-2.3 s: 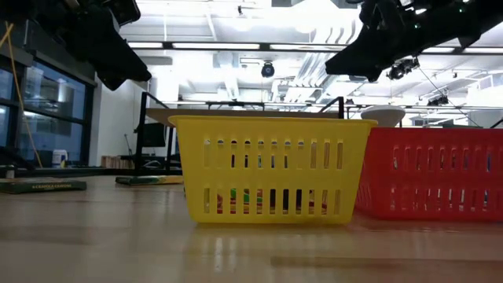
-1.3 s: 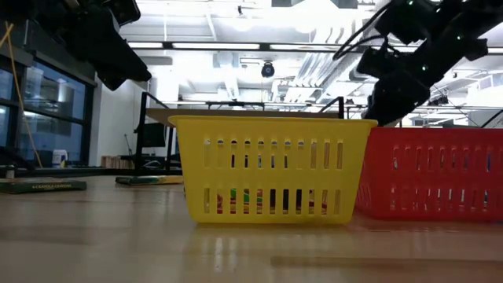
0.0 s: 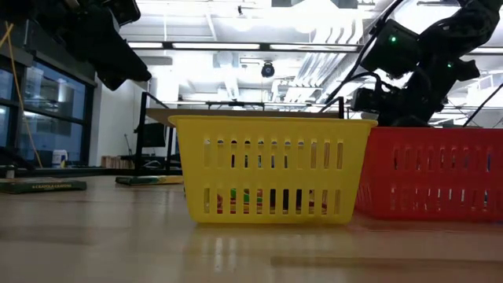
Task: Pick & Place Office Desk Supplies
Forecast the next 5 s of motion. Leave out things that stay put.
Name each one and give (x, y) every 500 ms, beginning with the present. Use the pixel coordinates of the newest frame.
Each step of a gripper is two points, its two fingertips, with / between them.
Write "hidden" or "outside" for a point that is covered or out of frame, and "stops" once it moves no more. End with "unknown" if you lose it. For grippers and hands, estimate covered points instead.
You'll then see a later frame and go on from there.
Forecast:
tan fabric strap: hidden hidden hidden hidden (330, 104) (325, 101) (316, 75) (329, 51) (340, 35) (322, 46) (257, 55)
robot's right gripper: (363, 181)/(361, 178) (363, 188)/(361, 185) (361, 186)/(361, 186) (345, 166)/(345, 166) (320, 101)/(320, 101) (317, 83)/(317, 83) (317, 49)/(317, 49) (333, 5)/(333, 5) outside outside outside

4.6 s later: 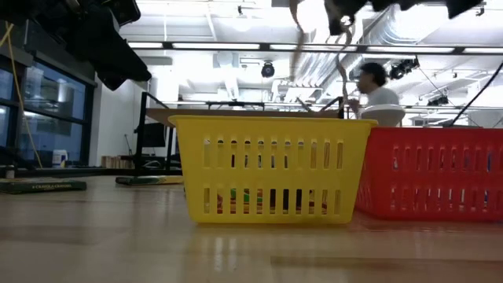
tan fabric strap: (318, 49) (241, 57) (248, 55) (255, 66) (263, 76) (271, 86) (270, 111) (271, 112) (278, 121) (284, 130) (291, 138)
robot's right gripper: outside outside outside (264, 0)/(264, 0) (257, 41)/(257, 41) (257, 50)/(257, 51) (240, 79)/(240, 79) (239, 70)/(241, 83) (235, 56)/(238, 78) (231, 40)/(234, 60) (238, 28)/(241, 41)

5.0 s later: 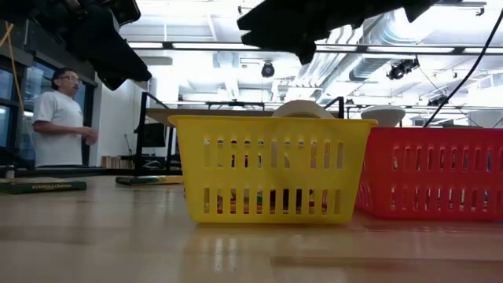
robot's left gripper: (151, 69)/(148, 63) (152, 68)/(149, 61) (154, 65)/(150, 58) (154, 65)/(150, 58) (154, 65)/(150, 58) (154, 65)/(150, 58) (150, 57)/(145, 49) (67, 38)/(50, 23) (40, 48)/(22, 31) outside outside
robot's right gripper: (238, 28)/(241, 41) (241, 38)/(244, 50) (242, 64)/(247, 71) (244, 73)/(250, 80) stops

